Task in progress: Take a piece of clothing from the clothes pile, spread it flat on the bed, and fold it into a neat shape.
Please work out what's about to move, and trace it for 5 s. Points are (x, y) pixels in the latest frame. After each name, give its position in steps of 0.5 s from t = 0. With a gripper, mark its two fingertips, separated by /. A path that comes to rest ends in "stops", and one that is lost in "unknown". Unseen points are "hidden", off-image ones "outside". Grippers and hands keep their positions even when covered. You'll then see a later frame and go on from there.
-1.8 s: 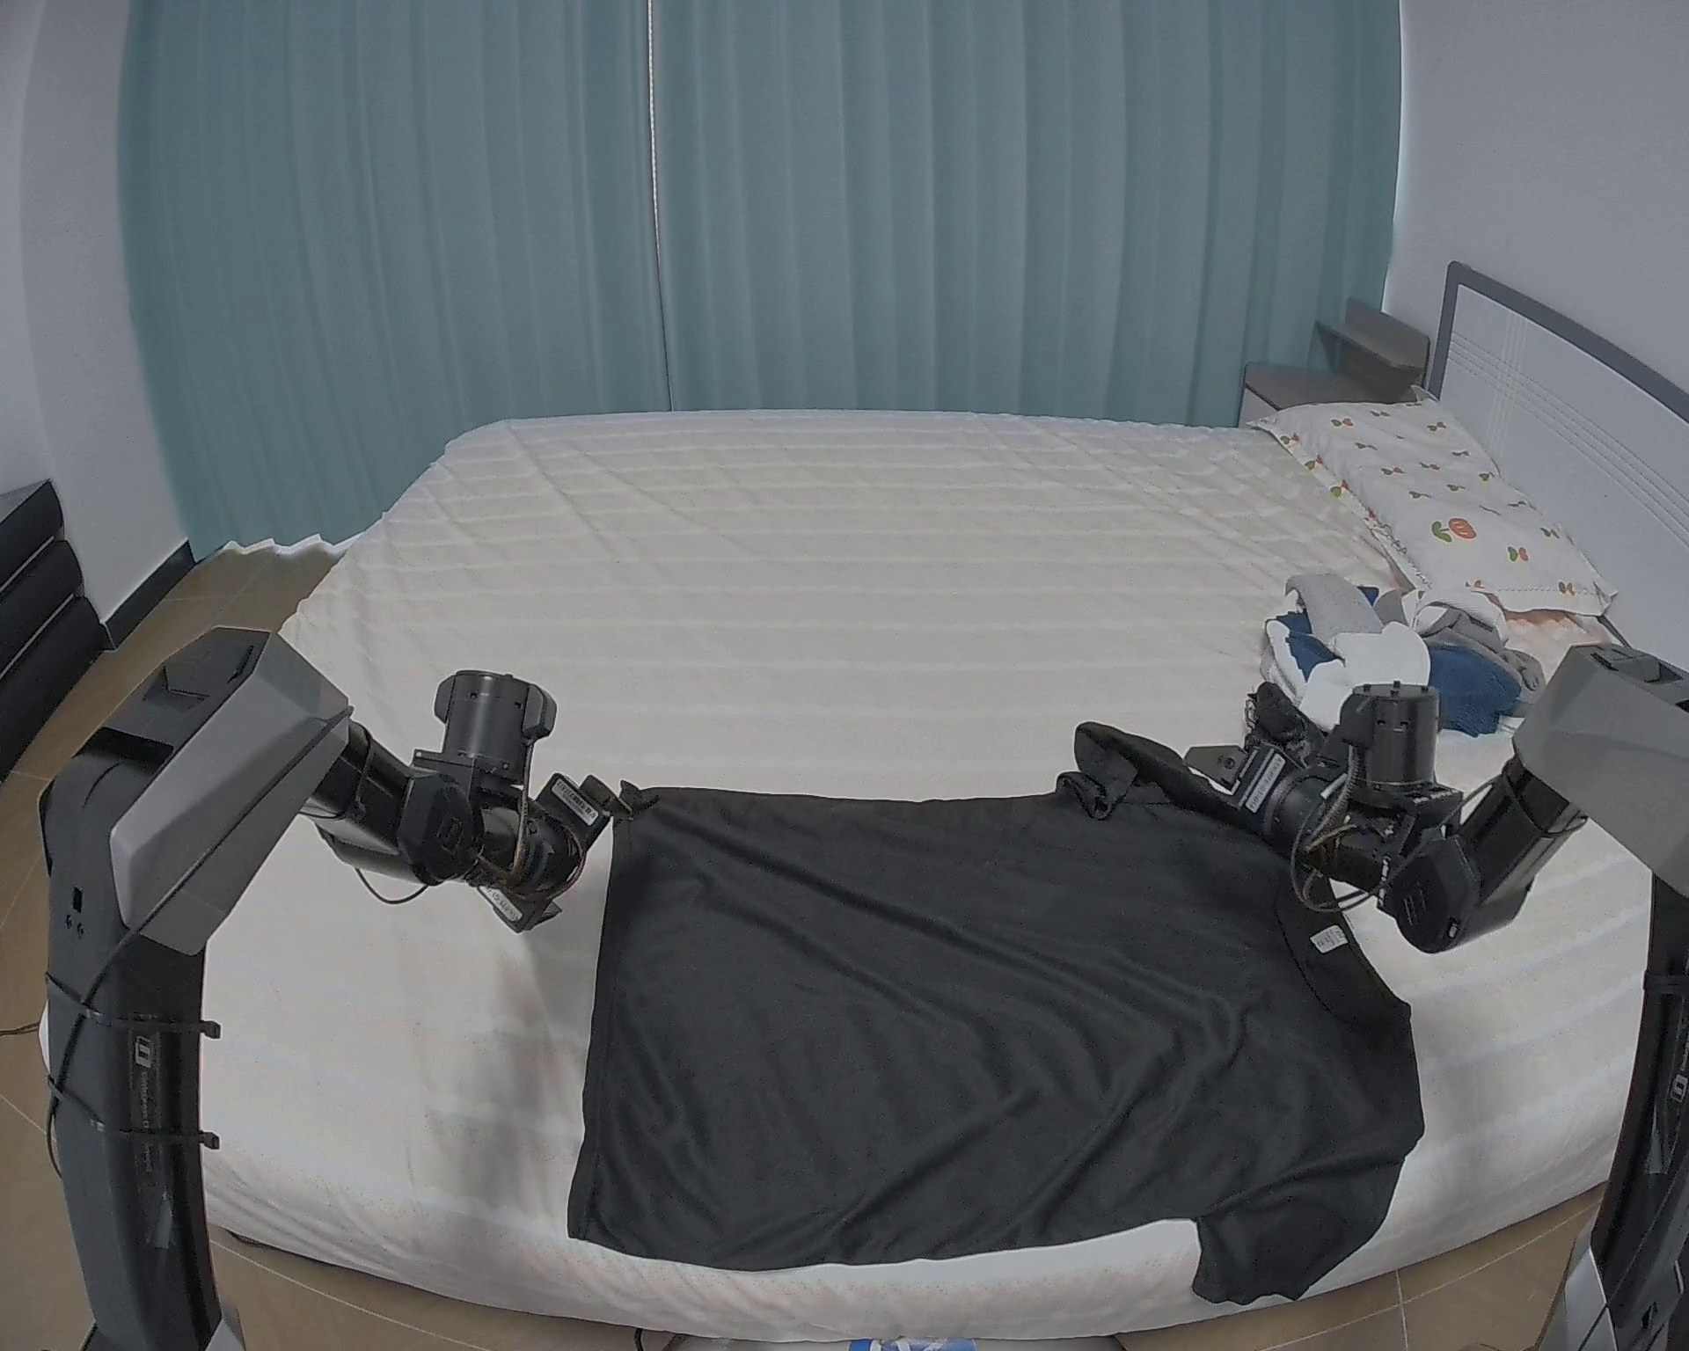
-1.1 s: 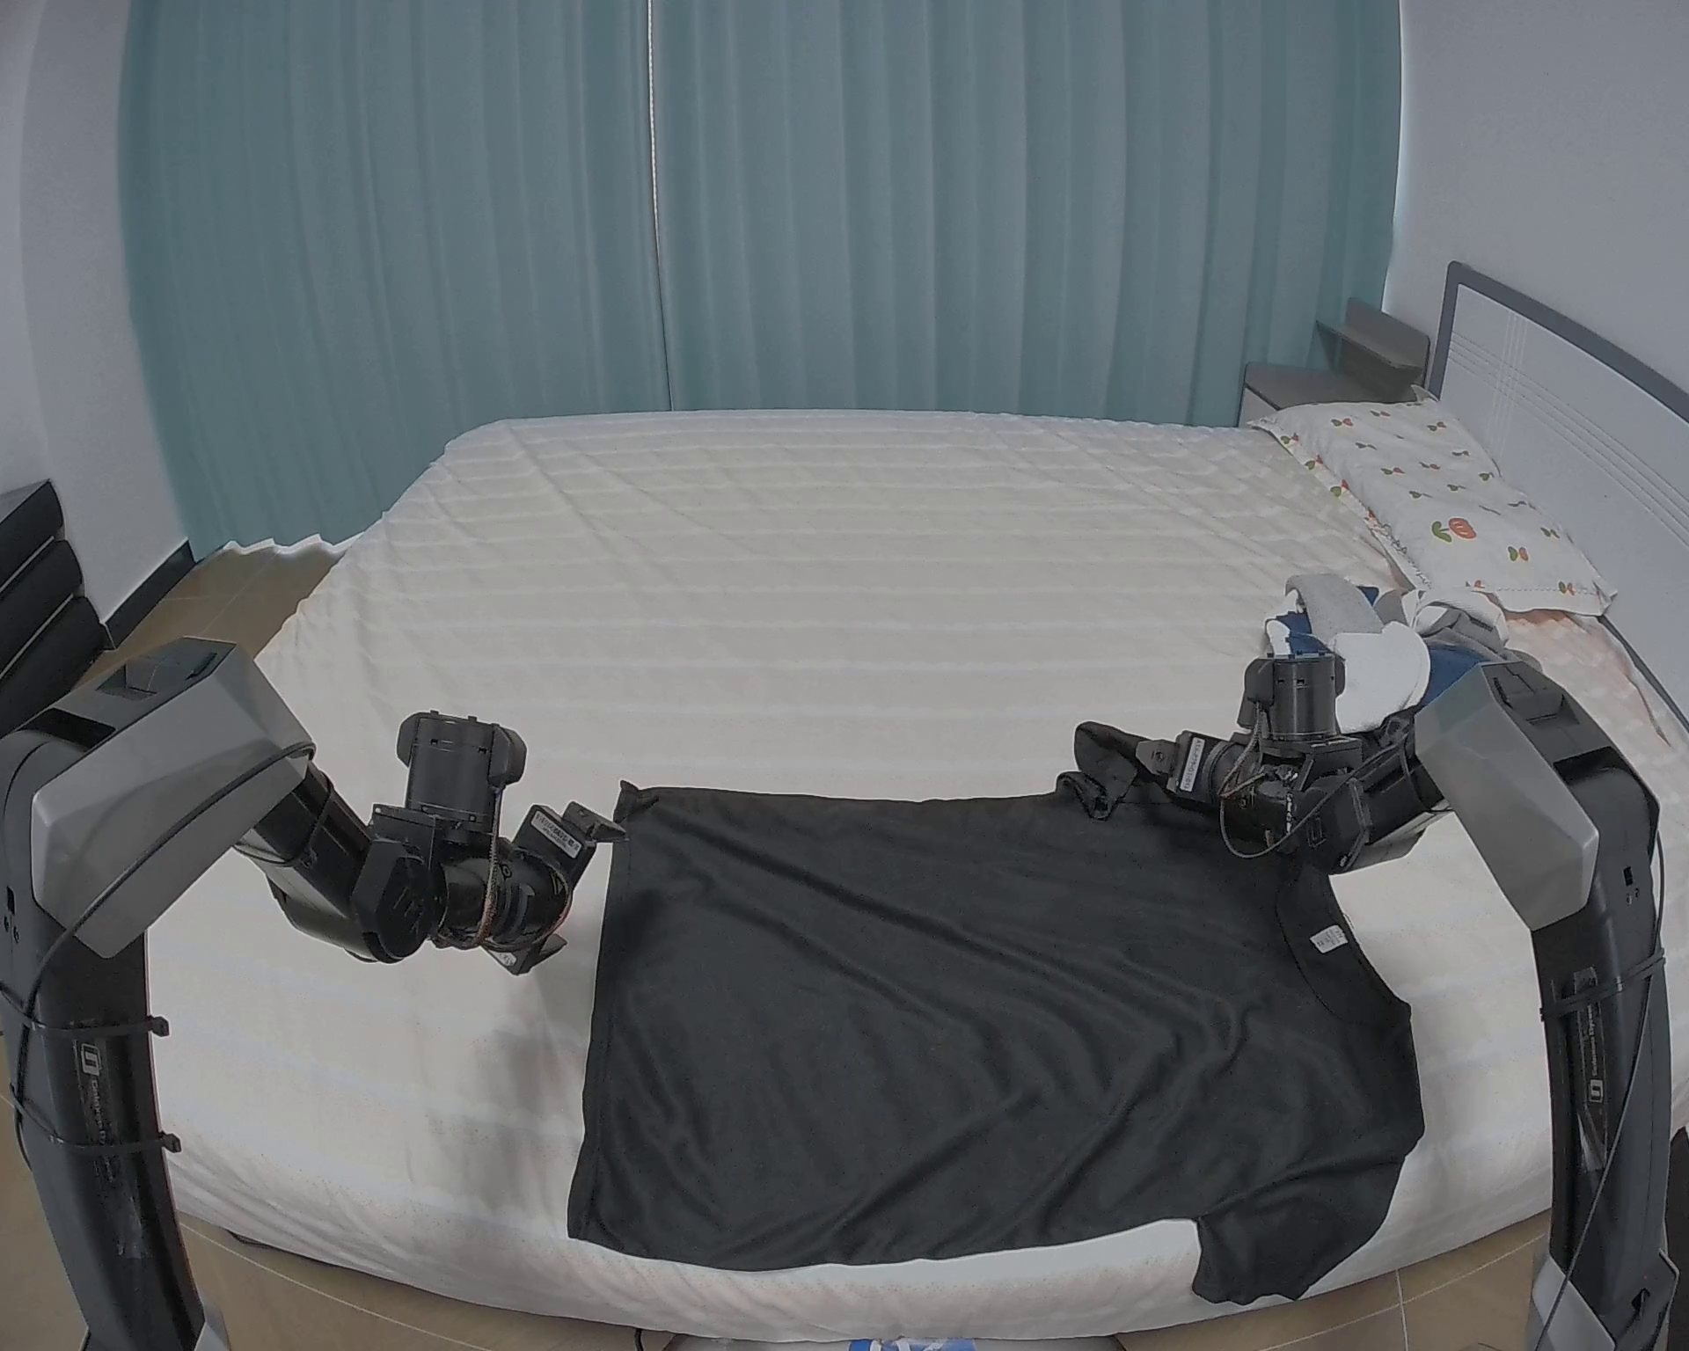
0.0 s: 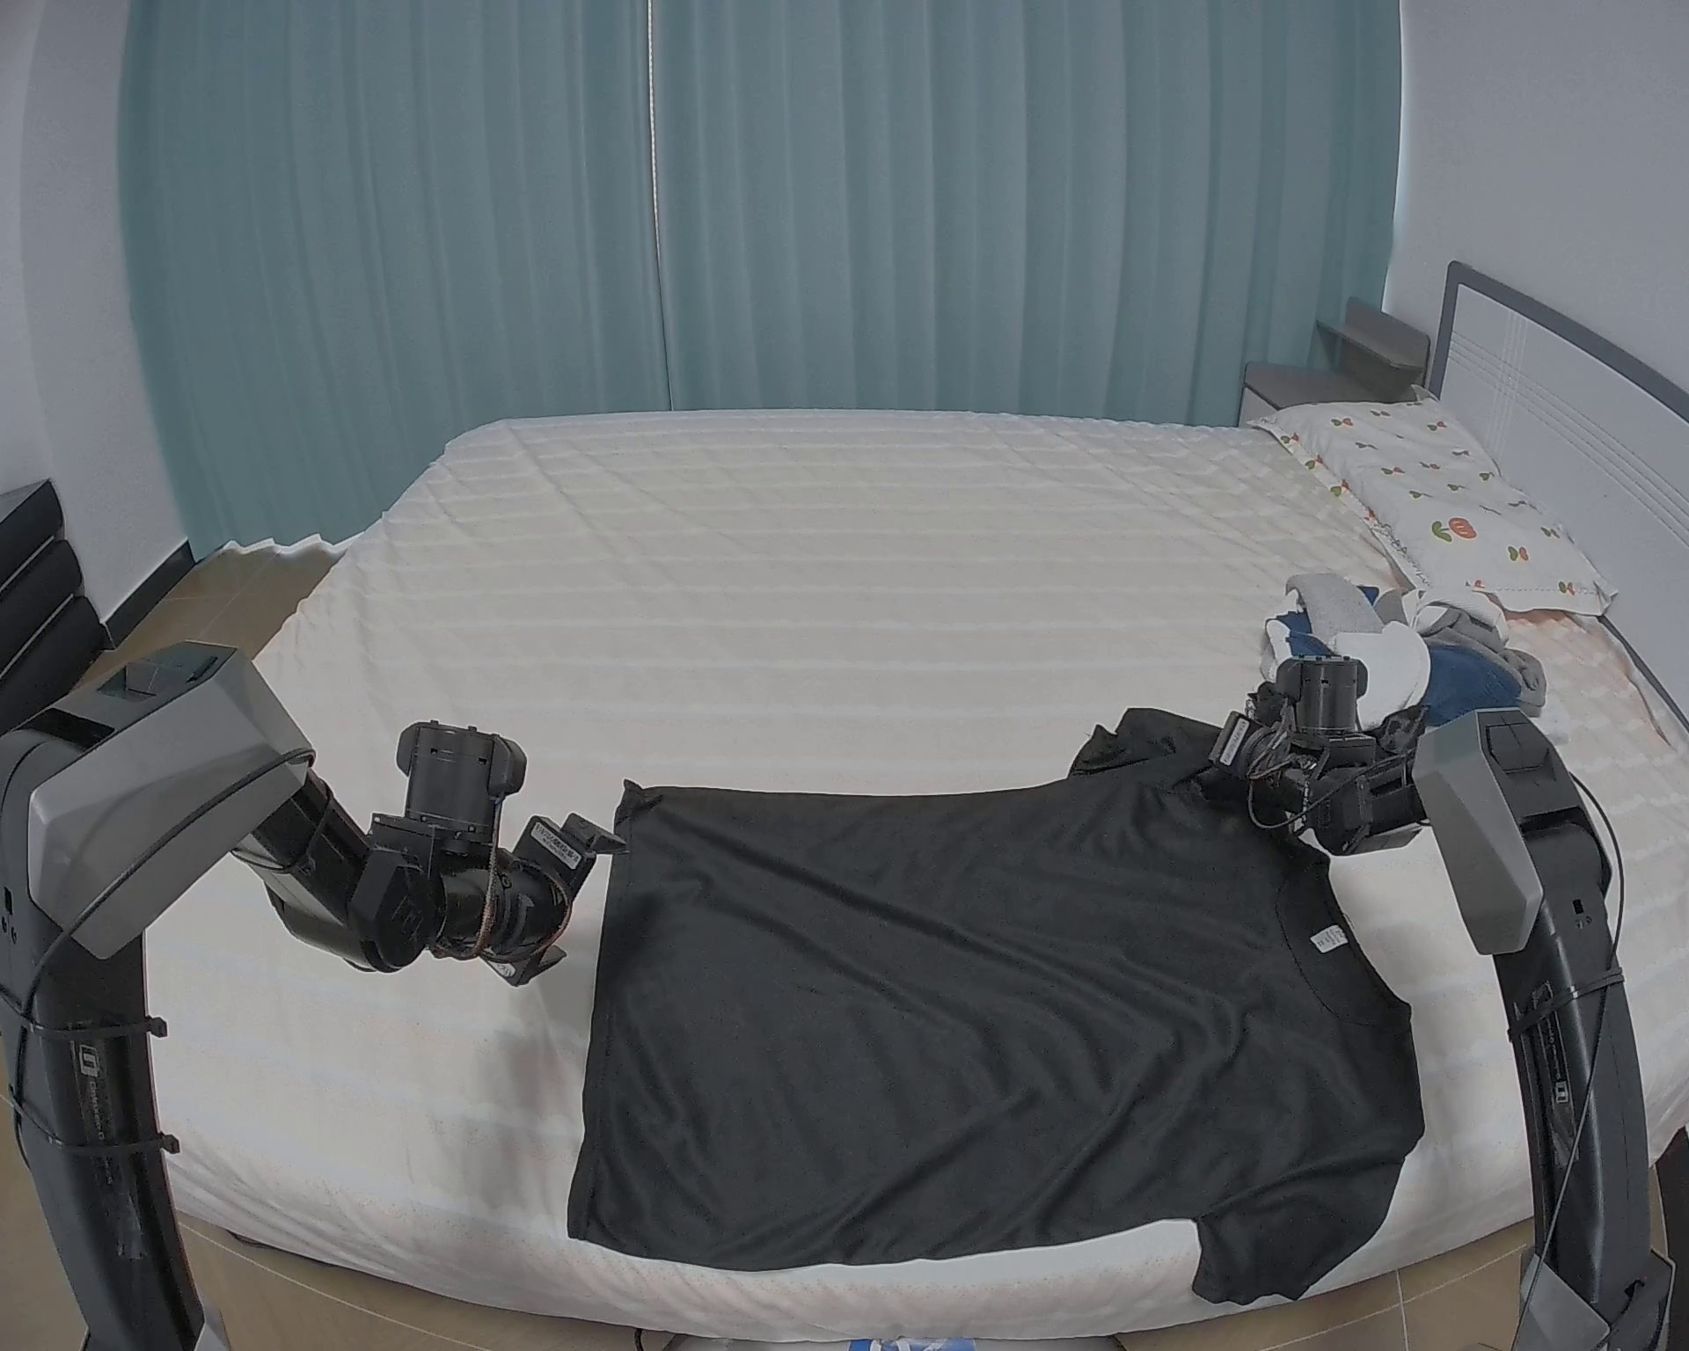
black t-shirt: (1000, 1013) (1000, 1013) (1000, 1013) (1000, 1013) (1000, 1013) (1000, 1013) (1000, 1013) (999, 1006) (994, 968) (984, 928) (951, 928)
robot's left gripper: (564, 948)/(622, 847) (564, 948)/(622, 848) (564, 949)/(622, 849) (564, 949)/(622, 849) (564, 949)/(621, 849) (563, 952)/(621, 852) (564, 952)/(622, 852) (562, 954)/(620, 854) (566, 964)/(633, 868) (583, 992)/(659, 898) (598, 992)/(673, 896)
robot's right gripper: (1240, 736)/(1247, 739) (1215, 686)/(1284, 733) (1137, 644)/(1214, 692) (1075, 693)/(1157, 736) (1072, 706)/(1152, 747) (1108, 728)/(1112, 730) (1078, 675)/(1133, 701) (1088, 710)/(1171, 748) (1188, 805)/(1268, 845) (1342, 881)/(1393, 929) (1353, 907)/(1403, 952)

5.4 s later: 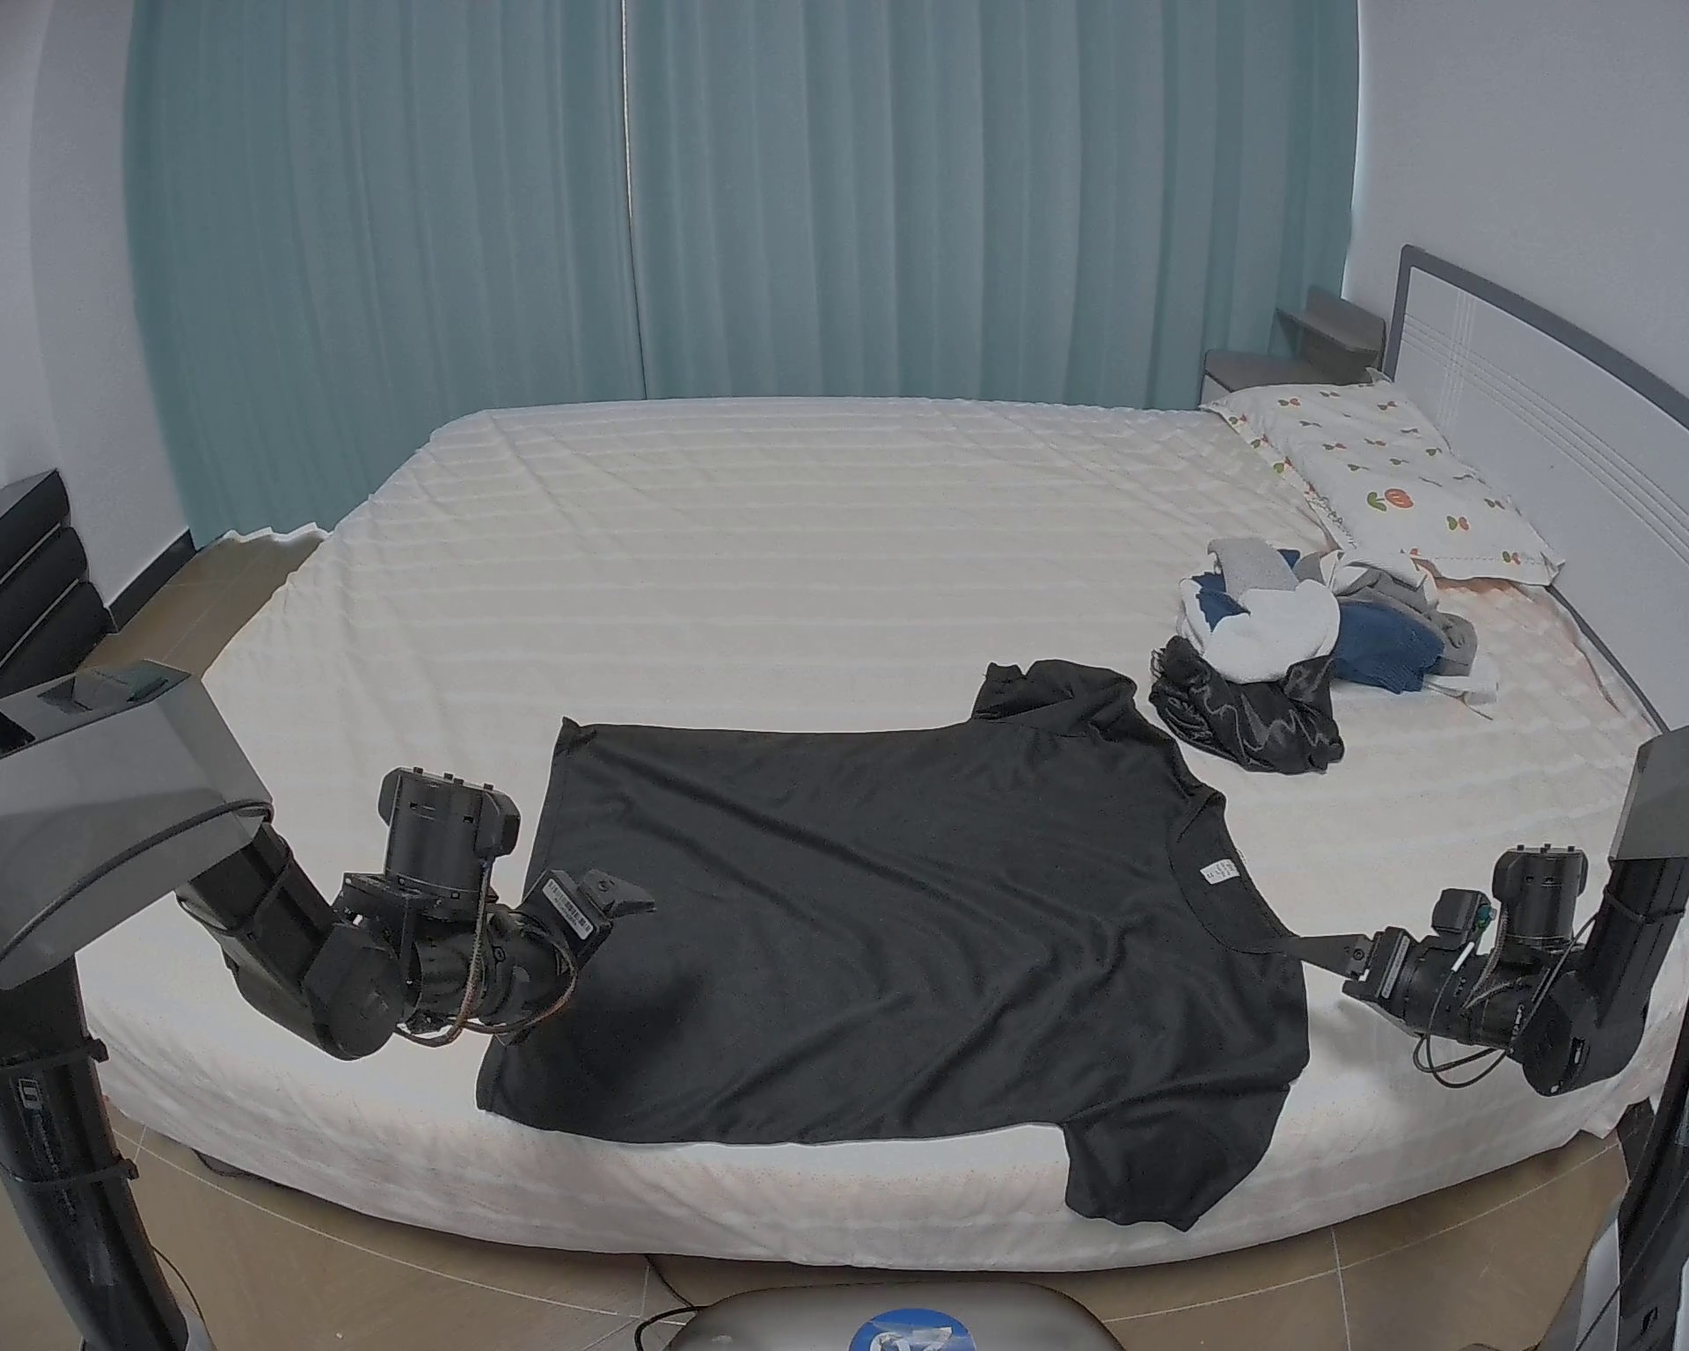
robot's left gripper: (570, 994)/(645, 901) (538, 1032)/(620, 948) (485, 1094)/(589, 1049) (477, 1109)/(577, 1067) (487, 1106)/(575, 1070) (508, 1082)/(514, 1080) (503, 1077)/(509, 1074) (485, 1077)/(491, 1074) (458, 1098)/(464, 1096) stops
robot's right gripper: (1296, 938)/(1350, 977) (1252, 984)/(1310, 1019) (1274, 1023)/(1334, 1047) (1269, 1038)/(1330, 1061) (1263, 1051)/(1324, 1071) (1242, 1096)/(1307, 1102) (1237, 1114)/(1263, 1113) (1269, 1144)/(1273, 1143) (1274, 1175)/(1278, 1174) (1247, 1133)/(1322, 1123) (1240, 1017)/(1307, 1032)

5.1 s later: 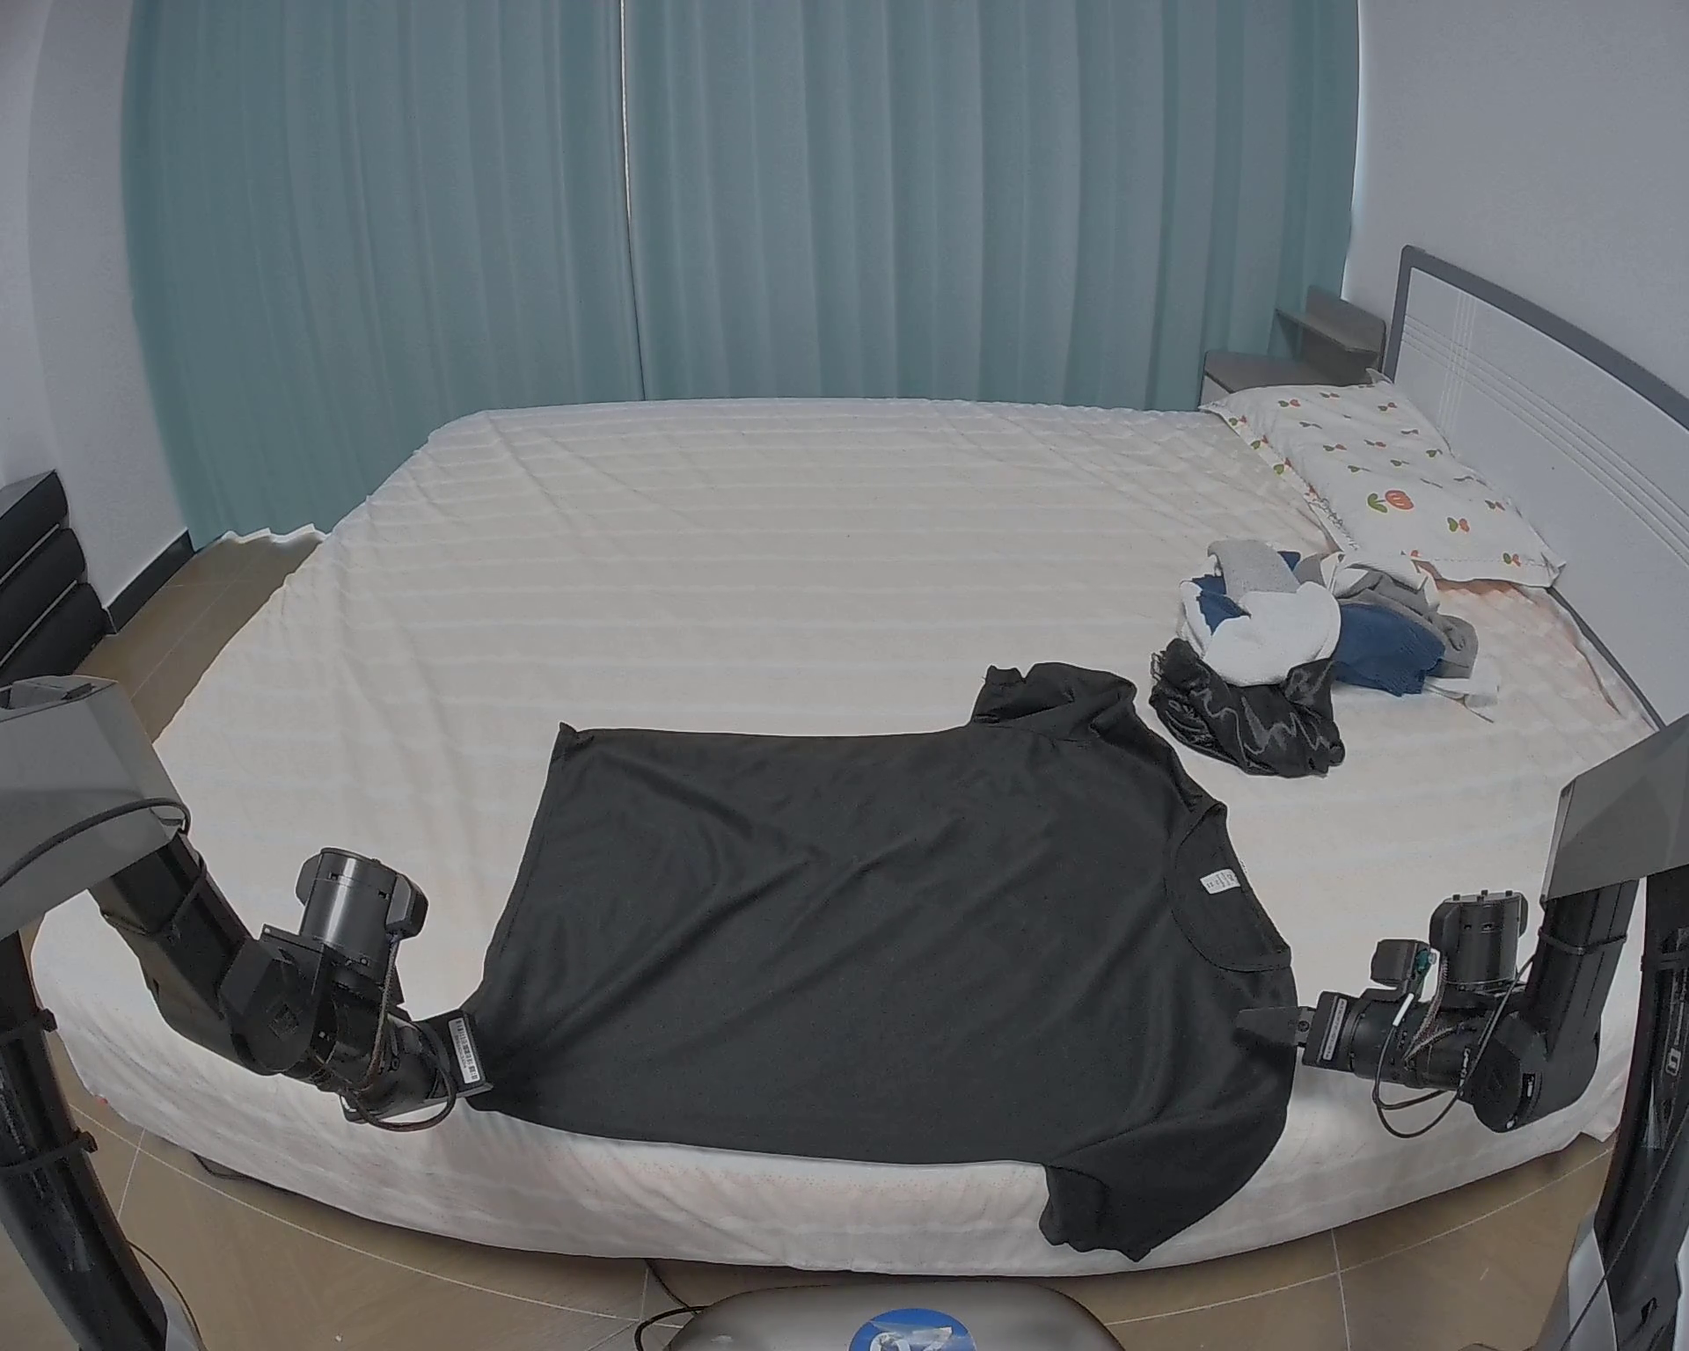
black t-shirt: (905, 950) (902, 925) (897, 910) (897, 910) (896, 909) (895, 908) (892, 902) (903, 913) (892, 932) (892, 947) (892, 963)
robot's left gripper: (461, 1085)/(468, 1083) (459, 1059)/(465, 1056) (467, 1053)/(473, 1051) (468, 1050)/(474, 1047) (467, 1048)/(473, 1045) (457, 1038)/(463, 1035) (447, 1023)/(453, 1020) (439, 1022)/(445, 1019) (413, 1041)/(420, 1039) (418, 1085)/(424, 1084) (430, 1132)/(438, 1132)
robot's right gripper: (1247, 1008)/(1300, 1021) (1268, 879)/(1270, 882) (1246, 877)/(1297, 916) (1233, 999)/(1292, 1013) (1179, 1036)/(1243, 1042) (1225, 1014)/(1229, 1014) (1226, 986)/(1230, 986) (1275, 1036)/(1278, 1037) (1289, 1081)/(1293, 1081) (1295, 1115)/(1299, 1114) (1303, 1138)/(1307, 1137)

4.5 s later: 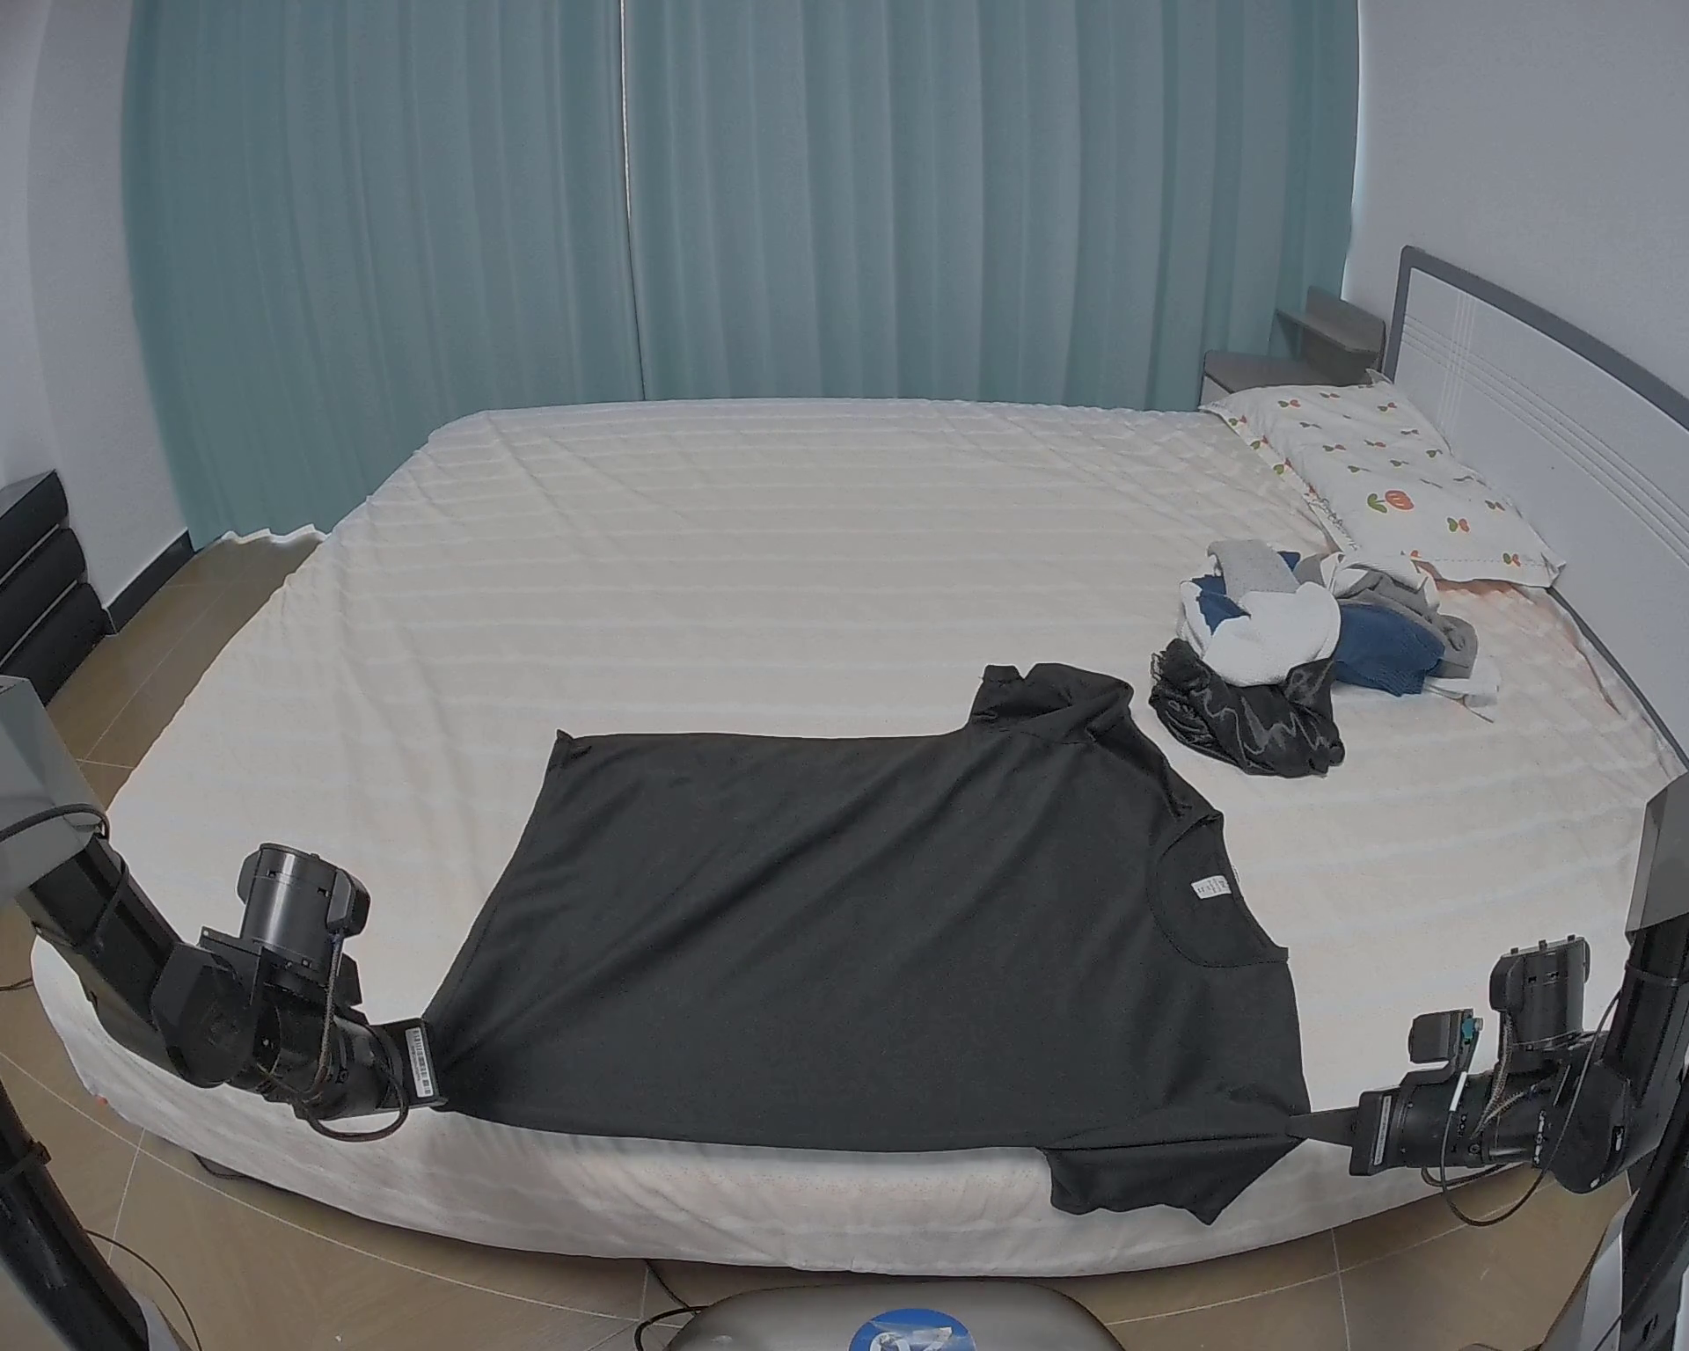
black t-shirt: (892, 947) (892, 963) (900, 949) (897, 913) (900, 924) (902, 935) (899, 945) (895, 944) (891, 917) (886, 907) (883, 904)
robot's left gripper: (418, 1085)/(424, 1084) (430, 1132)/(438, 1132) (440, 1105)/(447, 1104) (458, 979)/(465, 975) (433, 988)/(440, 984) (409, 1069)/(416, 1067) (388, 1130)/(396, 1129) (393, 1059)/(400, 1057) (439, 975)/(446, 972) (500, 930)/(506, 927) (517, 907)/(523, 903)
robot's right gripper: (1295, 1115)/(1299, 1114) (1303, 1138)/(1307, 1137) (1315, 1097)/(1319, 1096) (1308, 956)/(1311, 957) (1321, 950)/(1324, 950) (1339, 1017)/(1342, 1017) (1349, 1066)/(1353, 1065) (1354, 1020)/(1357, 1019) (1322, 935)/(1325, 935) (1279, 889)/(1283, 890) (1242, 888)/(1246, 888)

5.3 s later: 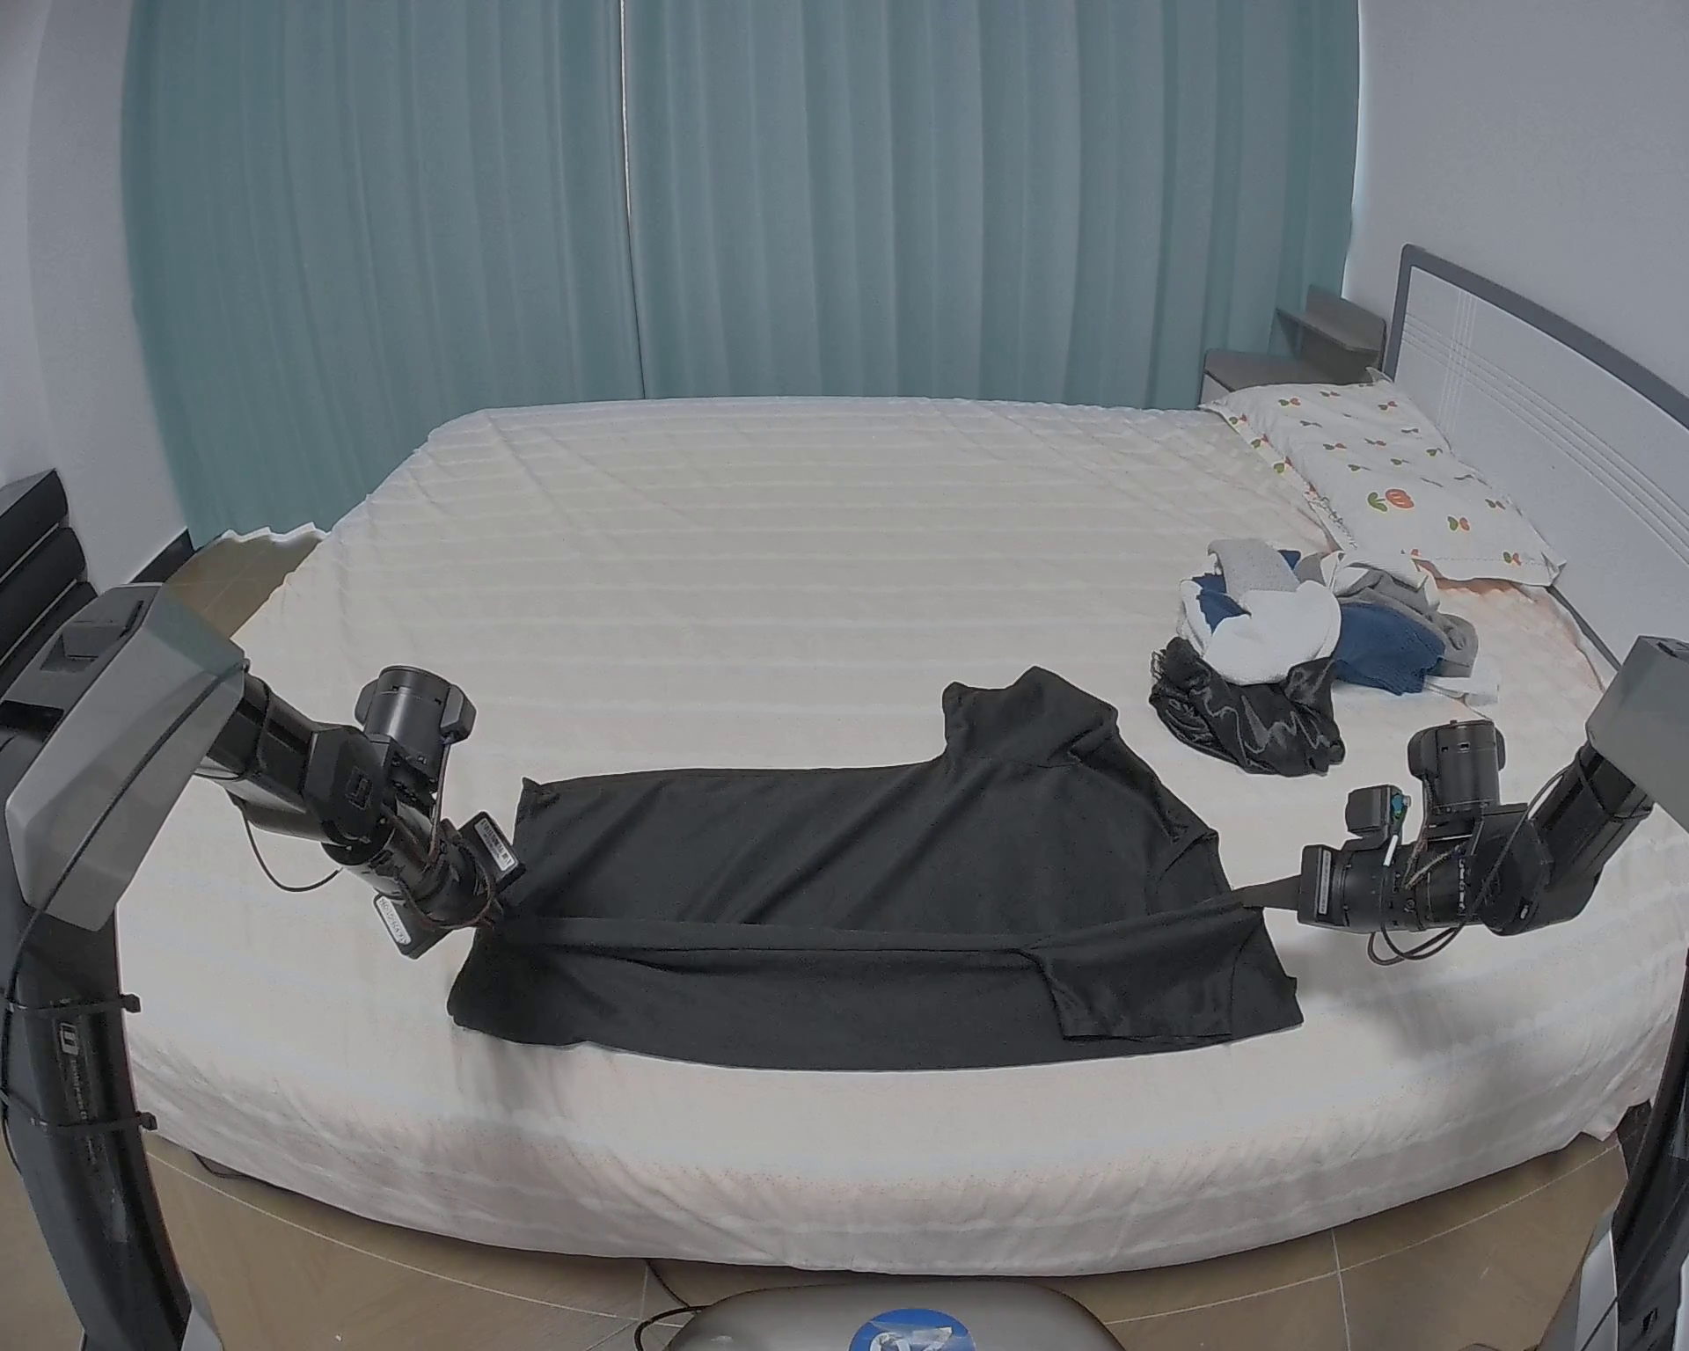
black t-shirt: (881, 902) (881, 900) (881, 897) (881, 897) (881, 907) (881, 948) (881, 962) stops
robot's left gripper: (492, 917)/(497, 913) (467, 907)/(473, 903) (507, 902)/(512, 898) (481, 944)/(554, 874) (438, 945)/(507, 852) (452, 955)/(514, 856) (475, 998)/(546, 906) (468, 1023)/(558, 949) (489, 970)/(566, 889) (461, 945)/(522, 856) (449, 984)/(524, 906)
robot's right gripper: (1251, 888)/(1255, 889) (1259, 869)/(1263, 870) (1233, 867)/(1237, 868) (1193, 831)/(1257, 861) (1270, 847)/(1323, 906) (1267, 822)/(1315, 883) (1243, 858)/(1295, 915) stops

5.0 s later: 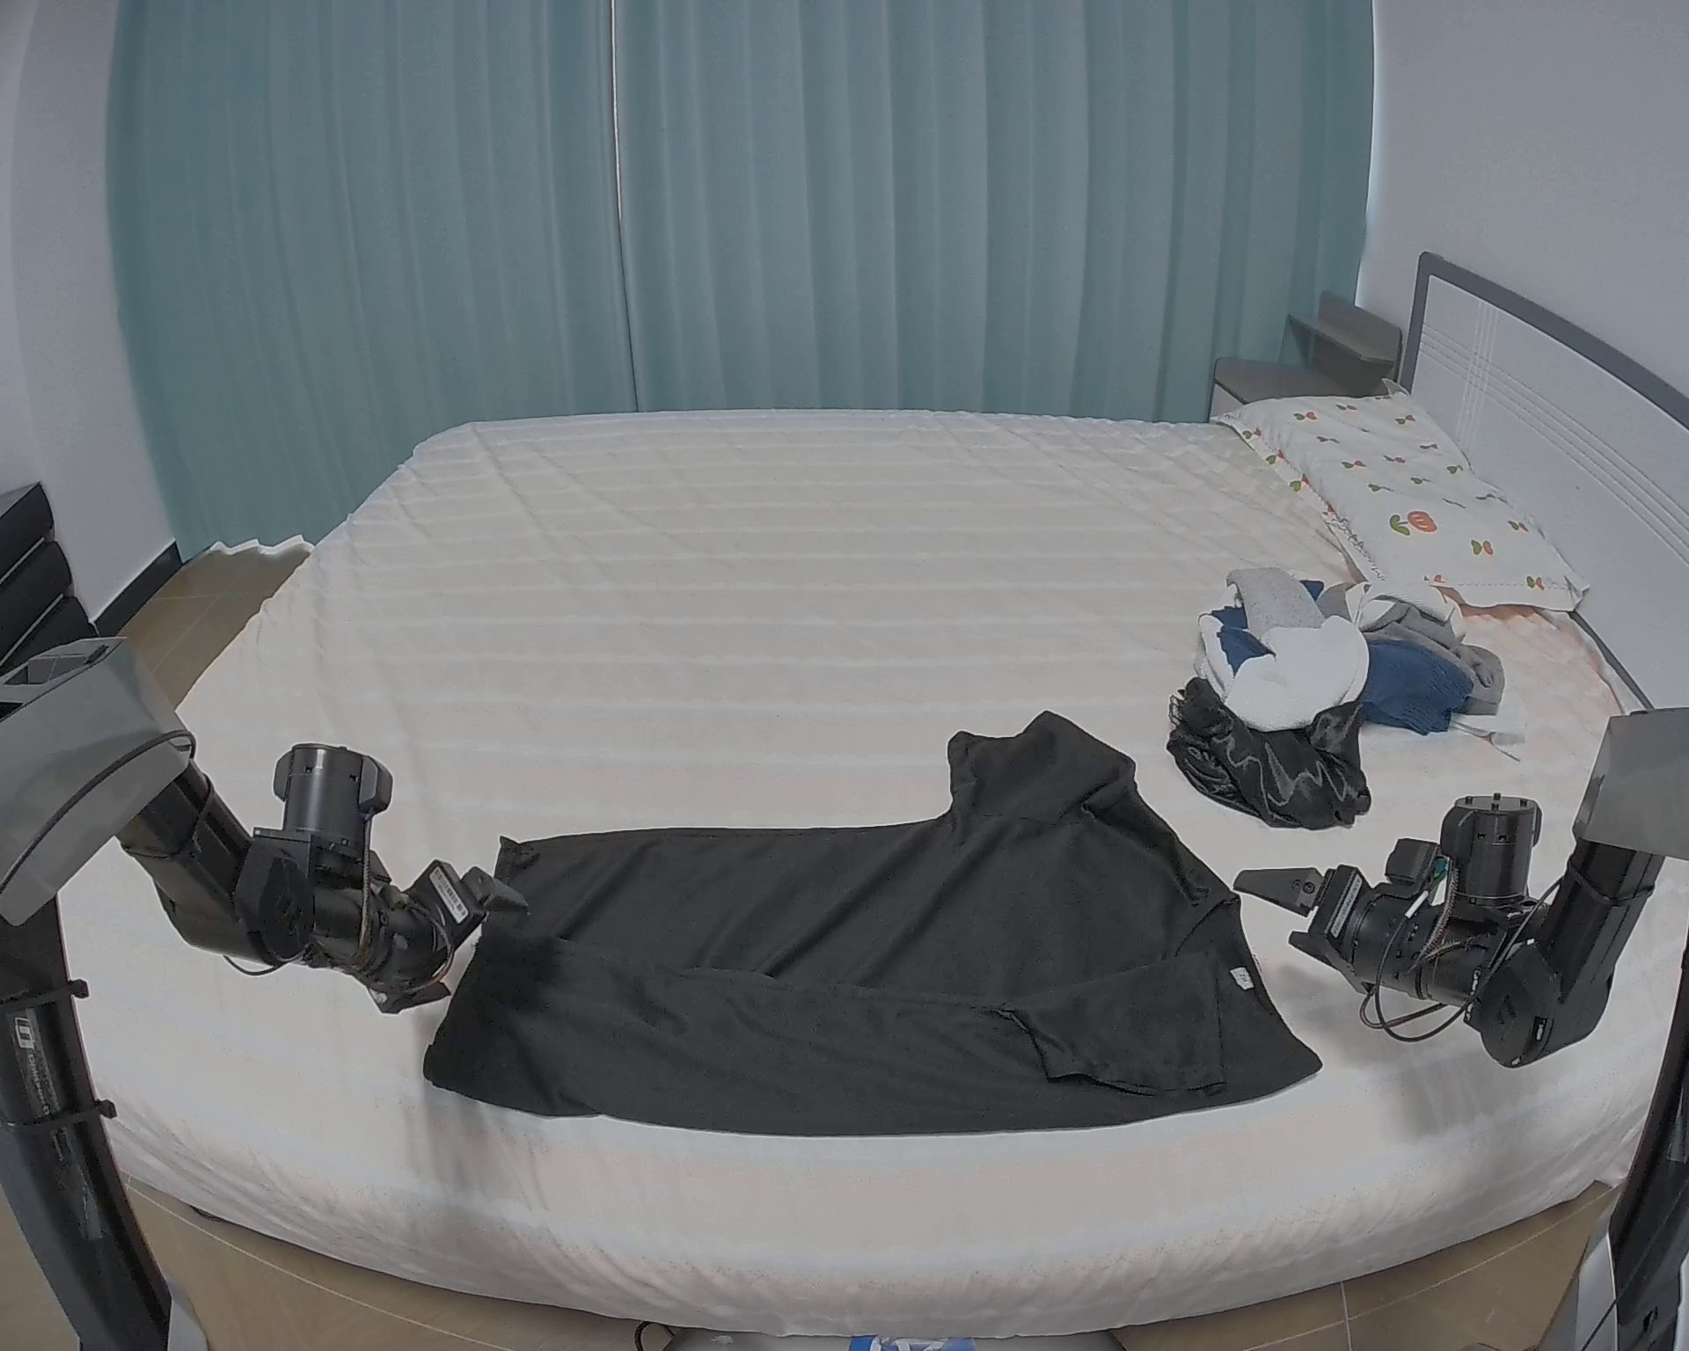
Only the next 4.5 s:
robot's left gripper: (449, 984)/(524, 906) (447, 1050)/(532, 993) (448, 1030)/(533, 987) (477, 1048)/(486, 1045) (449, 1080)/(457, 1078) (399, 1075)/(491, 1046) (447, 993)/(525, 936) (469, 978)/(544, 926) (480, 967)/(485, 963) (470, 945)/(475, 941)
robot's right gripper: (1244, 871)/(1296, 928) (1246, 879)/(1297, 935) (1243, 882)/(1295, 937) (1242, 883)/(1294, 938) (1244, 882)/(1295, 938) (1243, 882)/(1295, 938) (1238, 887)/(1291, 942) (1232, 895)/(1285, 949) (1232, 895)/(1285, 949) (1206, 908)/(1266, 948)

